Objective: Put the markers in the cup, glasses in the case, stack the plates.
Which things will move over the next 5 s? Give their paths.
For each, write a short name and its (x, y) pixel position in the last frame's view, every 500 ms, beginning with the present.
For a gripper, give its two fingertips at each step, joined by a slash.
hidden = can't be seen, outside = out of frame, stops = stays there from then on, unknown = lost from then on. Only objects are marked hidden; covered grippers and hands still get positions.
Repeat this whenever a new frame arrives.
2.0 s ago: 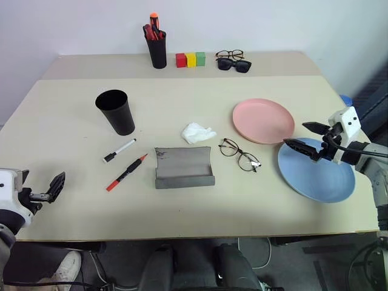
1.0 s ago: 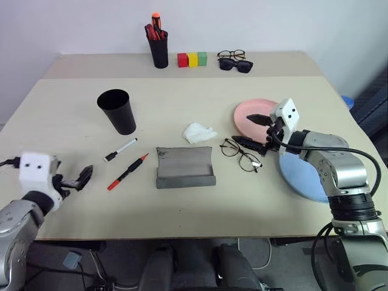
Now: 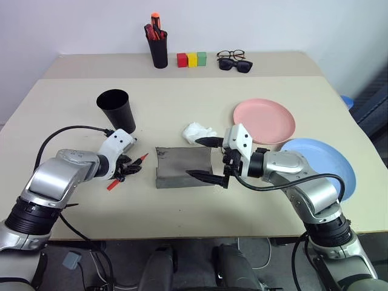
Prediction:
red and black marker: (127, 173) (125, 164) (114, 119) (104, 90) (116, 109) (120, 108) stops
white marker with black cap: (119, 151) (119, 151) (119, 151) (119, 151) (119, 151) (118, 151) (117, 146) (118, 131) (118, 115) (118, 111) (118, 111)
left gripper: (131, 159)/(141, 167) (133, 152)/(136, 155) (112, 105)/(120, 107) (95, 73)/(109, 73) (73, 76)/(105, 84) (105, 140)/(122, 147) (118, 137)/(124, 139) (104, 112)/(116, 114) (91, 88)/(109, 88) (106, 81)/(124, 89) (170, 163)/(176, 186)
right gripper: (195, 141)/(186, 172) (193, 142)/(184, 174) (184, 125)/(171, 154) (175, 108)/(157, 135) (173, 110)/(156, 138) (170, 115)/(154, 144) (169, 118)/(154, 148) (167, 119)/(152, 149) (166, 120)/(151, 150) (184, 120)/(171, 150) (223, 133)/(214, 162)

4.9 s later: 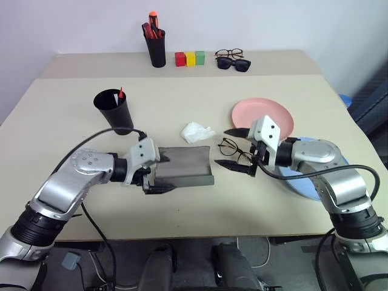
round thin-framed glasses: (239, 155) (239, 155) (239, 155) (239, 155) (240, 154) (240, 153) (207, 152) (186, 159) (182, 169) (180, 172) (179, 172)
left gripper: (170, 159)/(176, 187) (172, 178)/(176, 184) (172, 171)/(174, 187) (156, 162)/(163, 178) (146, 159)/(156, 173) (147, 160)/(158, 174) (125, 161)/(138, 173) (114, 162)/(128, 173) (118, 154)/(133, 165) (153, 134)/(160, 139) (174, 137)/(176, 140)
right gripper: (223, 132)/(214, 161) (224, 139)/(215, 169) (241, 142)/(230, 166) (247, 141)/(232, 159) (247, 145)/(237, 157) (243, 146)/(239, 150) (209, 143)/(206, 146) (187, 151)/(185, 153) (183, 164)/(182, 167) (197, 151)/(194, 165) (216, 138)/(209, 158)

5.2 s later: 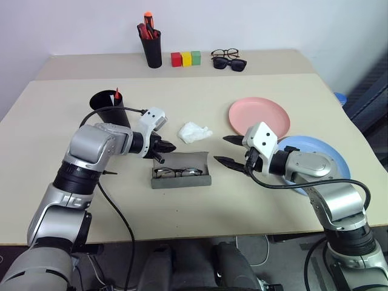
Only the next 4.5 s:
gray glasses case: (181, 170) (182, 178) stops
pink plate: (263, 121) (263, 121) (261, 118) (259, 115) (292, 123) (319, 155) (315, 165) stops
crumpled white tissue: (197, 133) (197, 133) (197, 133) (197, 133) (197, 133) (197, 133) (196, 132) (193, 130) (291, 128) (303, 159)
left gripper: (175, 146)/(176, 149) (173, 167)/(175, 170) (161, 157)/(163, 159) (151, 156)/(153, 158) (152, 150)/(155, 152) (158, 149)/(160, 151) (152, 152)/(154, 154) (144, 155)/(145, 157) (166, 147)/(168, 149) (149, 139)/(151, 141)
right gripper: (222, 138)/(213, 156) (222, 126)/(213, 143) (227, 124)/(220, 137) (240, 125)/(237, 134) (277, 136)/(273, 143) (260, 138)/(251, 149) (218, 129)/(210, 139) (199, 132)/(196, 135) (299, 132)/(296, 136) (310, 120)/(287, 134)

